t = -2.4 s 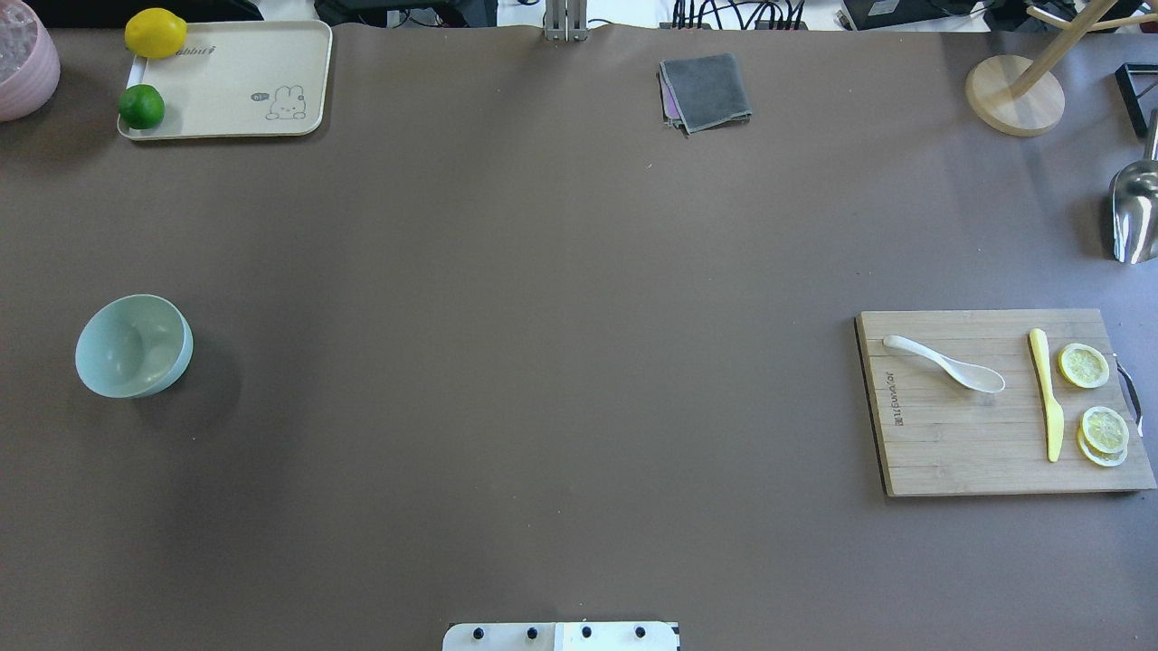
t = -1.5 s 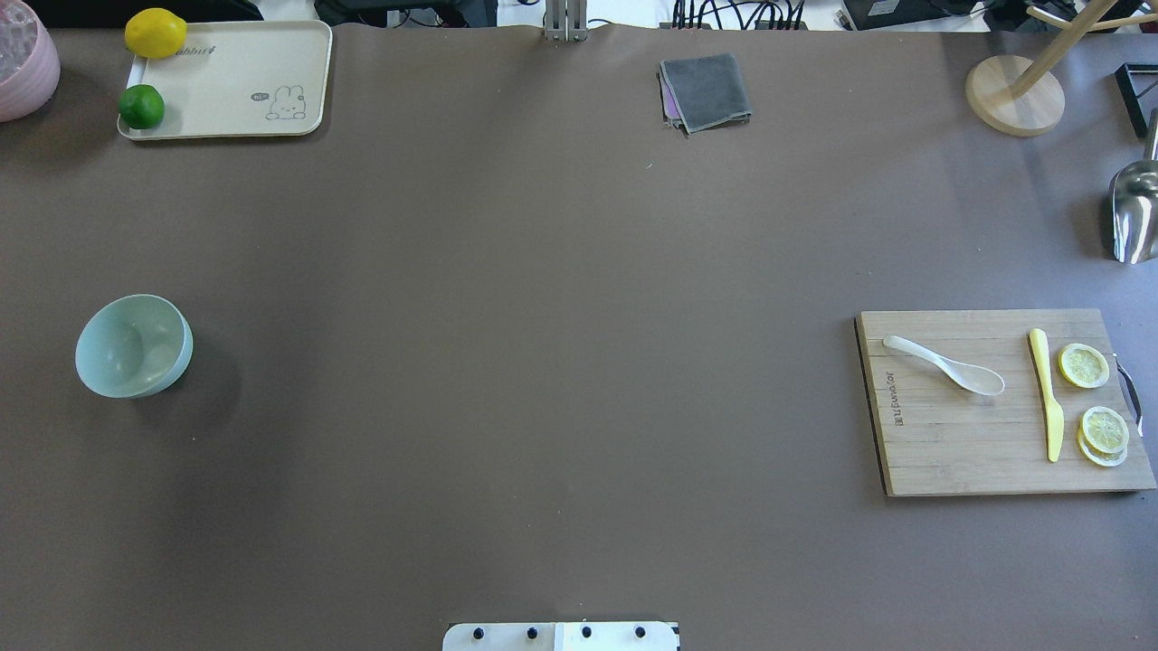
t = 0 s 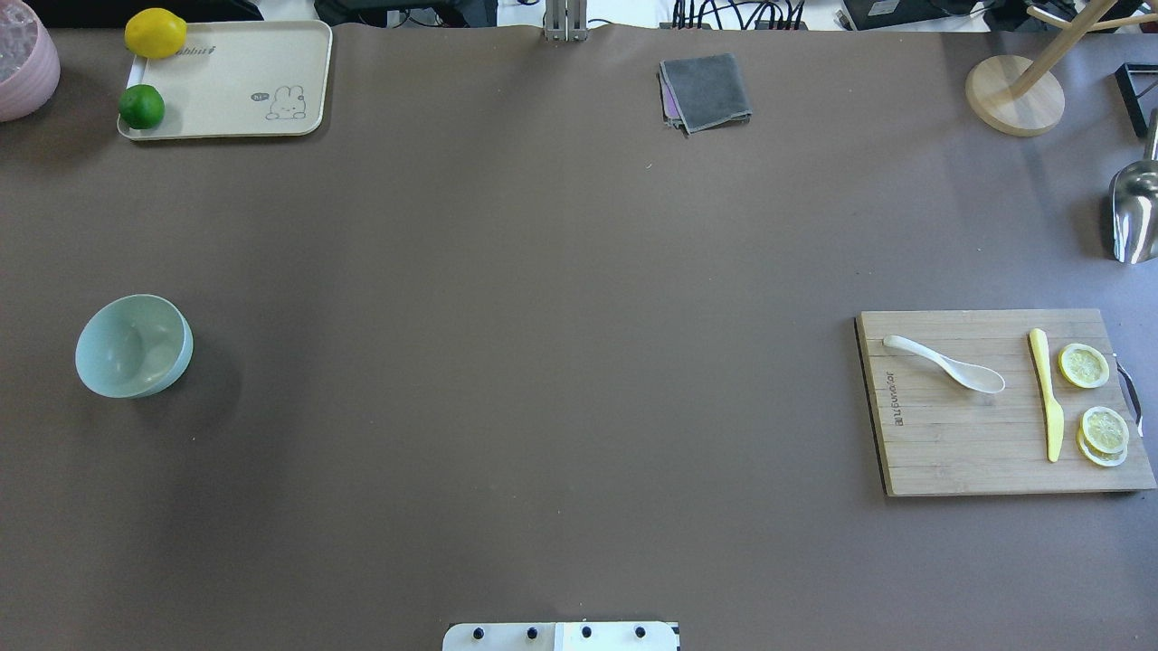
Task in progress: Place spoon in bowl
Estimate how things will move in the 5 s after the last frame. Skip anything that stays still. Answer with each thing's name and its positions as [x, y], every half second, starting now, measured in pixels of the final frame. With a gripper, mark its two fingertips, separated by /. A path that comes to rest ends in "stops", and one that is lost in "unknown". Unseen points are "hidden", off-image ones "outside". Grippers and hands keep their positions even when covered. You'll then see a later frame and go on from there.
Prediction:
light green bowl: [134, 345] [134, 345] [134, 345] [134, 345] [135, 345] [138, 345] [141, 345] [161, 312] [298, 233] [460, 251] [573, 304]
robot's left gripper: outside outside outside outside/[41, 221] [60, 281]/[111, 289] [84, 320]/[132, 330] [103, 335]/[117, 338] [122, 320]/[124, 321] [239, 232]/[241, 232] [436, 263]/[439, 262] [526, 318]/[529, 317]

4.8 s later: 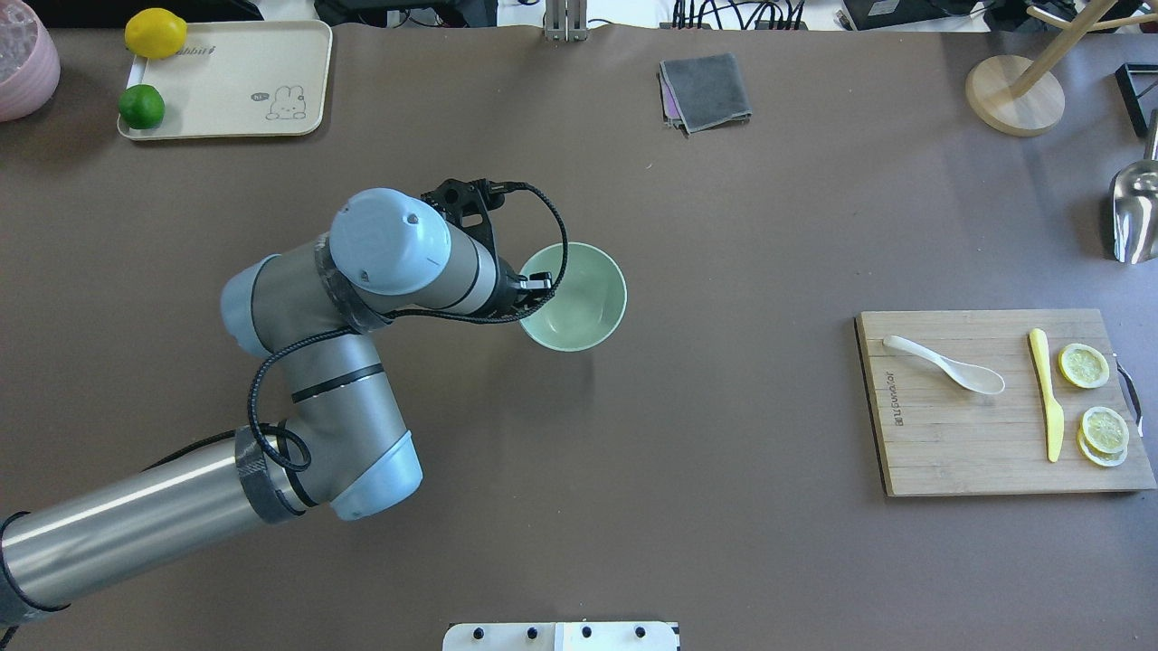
light green bowl: [572, 297] [575, 319] stops
robot's left gripper: [516, 306]/[519, 306] [524, 329]/[528, 329] [509, 323]/[538, 321] [419, 266]/[489, 262] [348, 218]/[419, 215] [322, 202]/[393, 198] stops
robot's right gripper: outside outside outside [1151, 220]/outside [974, 277]/[1020, 235] [924, 333]/[960, 284] [922, 354]/[952, 306] [922, 360]/[951, 313] [918, 371]/[947, 324] [912, 374]/[940, 330] [914, 361]/[925, 345]

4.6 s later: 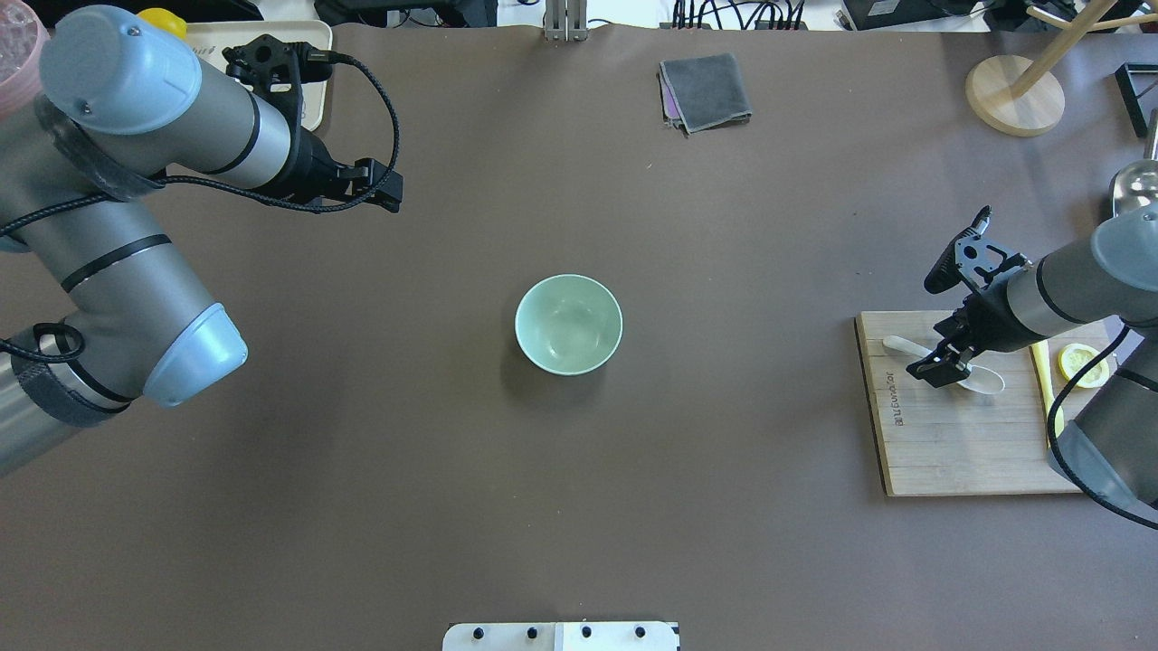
white ceramic spoon: [950, 367] [948, 369] [960, 351] [900, 299] [769, 267] [640, 279] [587, 289] [573, 299] [567, 306] [563, 313] [563, 315]
robot's left gripper: [322, 204]/[393, 204] [322, 204]/[393, 204] [323, 204]/[394, 204] [295, 188]/[366, 190] [180, 155]/[251, 162] [140, 141]/[211, 149] [141, 136]/[212, 143] [148, 127]/[218, 134] [156, 122]/[225, 129] [153, 121]/[223, 127] [96, 83]/[169, 86]
robot's right gripper: [911, 373]/[938, 331] [915, 360]/[924, 347] [924, 342]/[930, 333] [874, 274]/[885, 269] [742, 235]/[756, 232] [620, 251]/[633, 251] [571, 259]/[584, 259] [566, 268]/[578, 268] [559, 269]/[571, 269] [550, 244]/[591, 245] [660, 189]/[726, 190]

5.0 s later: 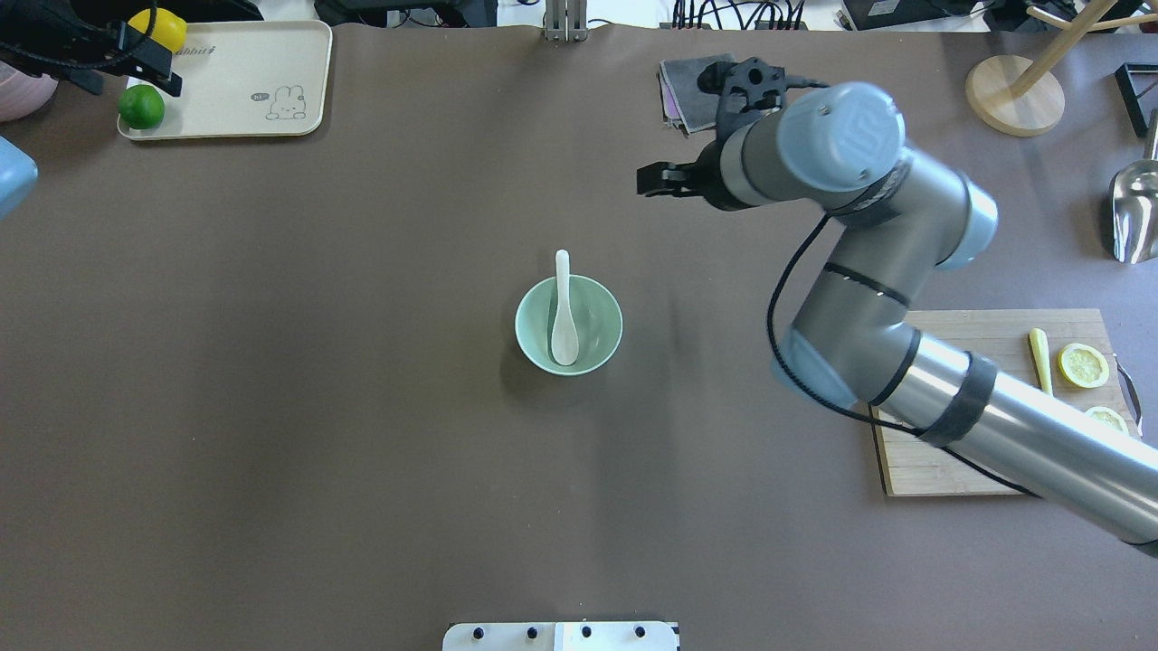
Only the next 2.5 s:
robot's left gripper: [100, 85]/[173, 88] outside/[59, 74] outside outside outside outside
robot's right gripper: [653, 190]/[719, 192] [875, 174]/[940, 174] [1055, 162]/[1127, 167] outside outside outside

